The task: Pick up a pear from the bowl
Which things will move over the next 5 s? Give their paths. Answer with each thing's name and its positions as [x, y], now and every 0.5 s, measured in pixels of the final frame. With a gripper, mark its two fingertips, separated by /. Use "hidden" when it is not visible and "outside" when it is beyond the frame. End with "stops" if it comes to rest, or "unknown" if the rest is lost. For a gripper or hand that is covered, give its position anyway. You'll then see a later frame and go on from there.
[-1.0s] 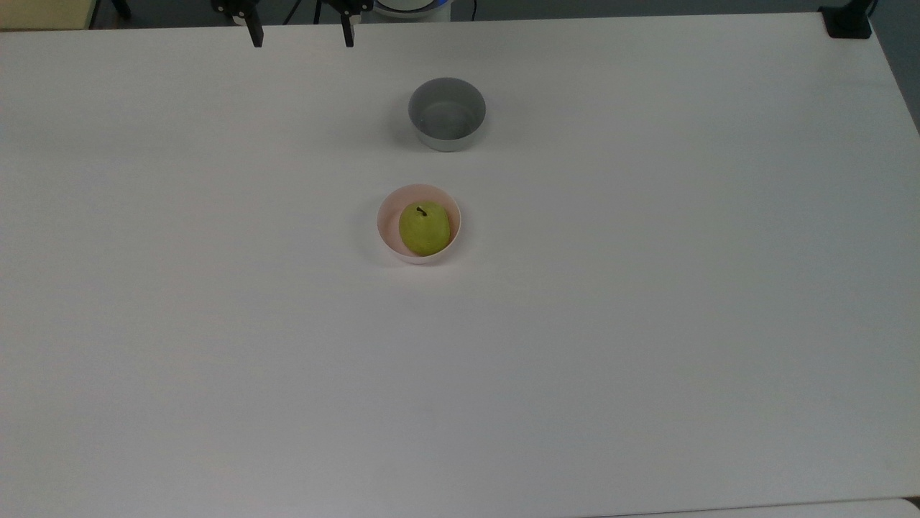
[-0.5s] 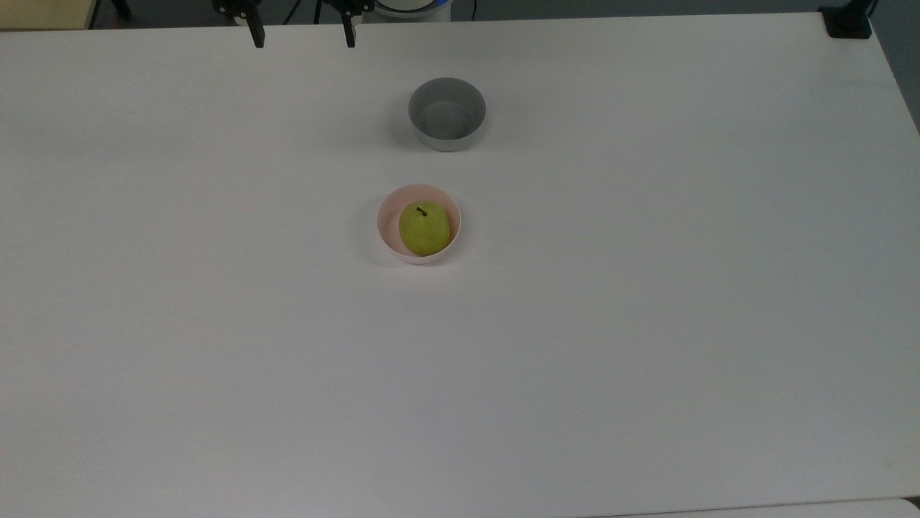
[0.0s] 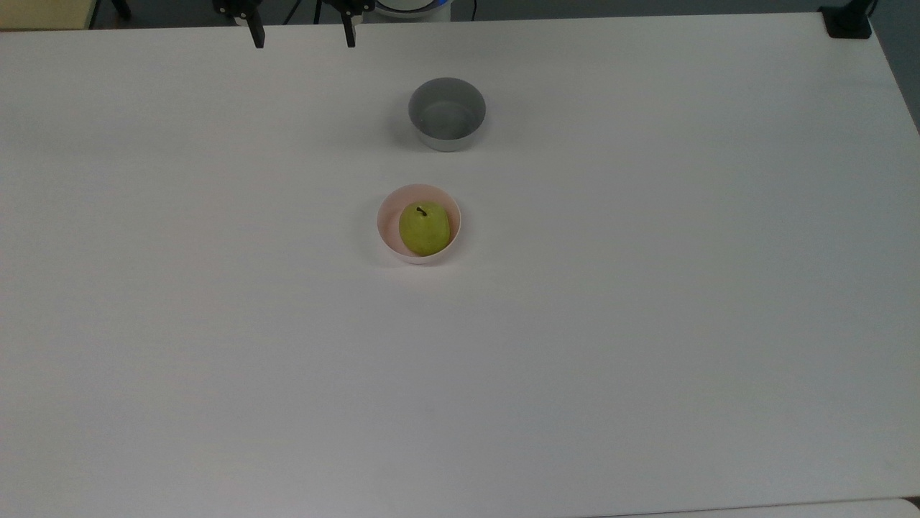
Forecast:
green pear: [425, 229] [425, 229] [425, 229] [425, 229] [425, 229] [425, 229] [425, 229] [423, 226] [412, 204] [379, 137] [286, 117]
black robot gripper: [259, 48]/[351, 46] [267, 61]/[356, 43] [287, 69]/[368, 42] [346, 124]/[425, 105] [378, 178]/[450, 159] [394, 216]/[461, 197] [403, 229]/[450, 216] [404, 226]/[442, 216] [391, 202]/[432, 192] [355, 134]/[400, 124] [258, 114]/[307, 104]

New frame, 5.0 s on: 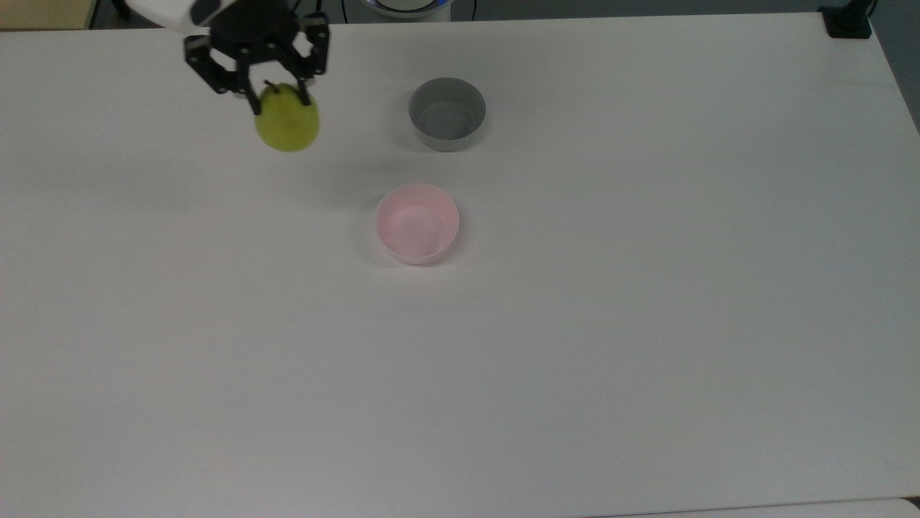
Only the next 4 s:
green pear: [286, 117] [188, 104] [142, 134] [141, 178] [155, 202] stops
black robot gripper: [257, 114]/[306, 104] [155, 101]/[205, 91] [108, 130]/[155, 121] [110, 173]/[153, 168] [123, 196]/[164, 192] [117, 200]/[175, 194] [102, 192]/[173, 184] [129, 140]/[206, 139] [181, 51]/[260, 54]

